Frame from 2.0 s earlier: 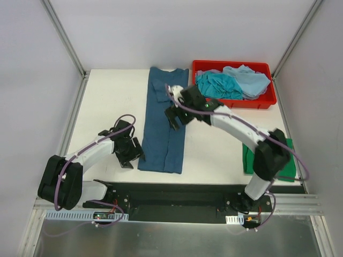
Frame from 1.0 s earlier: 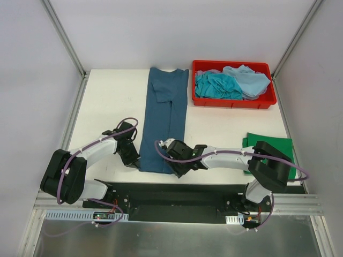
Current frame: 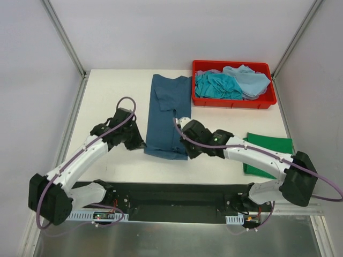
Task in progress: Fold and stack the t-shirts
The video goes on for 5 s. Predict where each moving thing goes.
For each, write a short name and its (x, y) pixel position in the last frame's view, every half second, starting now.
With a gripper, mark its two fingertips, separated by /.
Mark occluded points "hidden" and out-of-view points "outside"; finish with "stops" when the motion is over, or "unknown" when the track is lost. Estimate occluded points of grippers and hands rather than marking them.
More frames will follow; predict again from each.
dark blue t-shirt: (169, 117) (169, 114) (169, 111) (169, 109) (169, 109) (169, 108) (171, 106) (171, 106) (171, 106) (171, 106) (168, 117)
robot's left gripper: (145, 146)/(146, 145) (148, 118)/(148, 117) (149, 109)/(150, 109) (151, 109)/(151, 108) (139, 111)/(155, 106) (124, 132)/(141, 124) (124, 143)/(141, 135) (140, 138)/(152, 130) (151, 136)/(152, 135) (151, 136)/(152, 135) (146, 141)/(147, 141)
robot's right gripper: (187, 153)/(187, 153) (189, 121)/(189, 121) (190, 113)/(190, 113) (189, 113)/(190, 113) (183, 115)/(195, 111) (167, 126)/(180, 119) (163, 113)/(175, 108) (178, 130)/(191, 121) (186, 143)/(200, 135) (187, 141)/(193, 137) (185, 147)/(185, 147)

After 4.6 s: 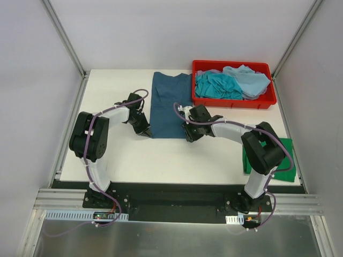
dark blue t-shirt: (171, 106) (168, 119) (167, 137) (168, 138) (170, 136) stops
robot's left gripper: (151, 136)/(152, 135) (142, 143)/(142, 143) (136, 138)/(136, 138) (146, 119)/(146, 118) (159, 113)/(159, 113) (151, 113)/(166, 107) (160, 112)/(177, 108) (164, 114)/(179, 109) (148, 119)/(165, 114) (126, 131)/(143, 124) (124, 140)/(141, 133)
robot's right gripper: (187, 140)/(191, 138) (182, 152)/(182, 152) (178, 164)/(178, 164) (190, 145)/(190, 145) (198, 134)/(198, 134) (197, 128)/(207, 128) (181, 126)/(193, 127) (178, 121)/(191, 123) (194, 109)/(211, 107) (190, 125)/(206, 124) (184, 135)/(196, 134)

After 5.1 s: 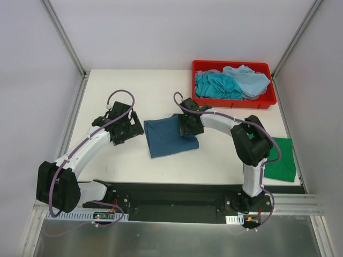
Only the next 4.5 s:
dark blue t-shirt: (171, 135) (169, 138) (193, 140) (226, 141) (254, 141) (261, 144) (267, 148) (263, 142) (265, 144) (272, 146)
robot's right gripper: (183, 136)/(195, 134) (181, 137)/(181, 137) (218, 135)/(219, 135) (255, 137)/(255, 137) (268, 136)/(269, 136) (281, 140)/(281, 140) (288, 145)/(288, 145) (279, 135)/(280, 135) (281, 138)/(281, 138) (284, 138)/(305, 138)

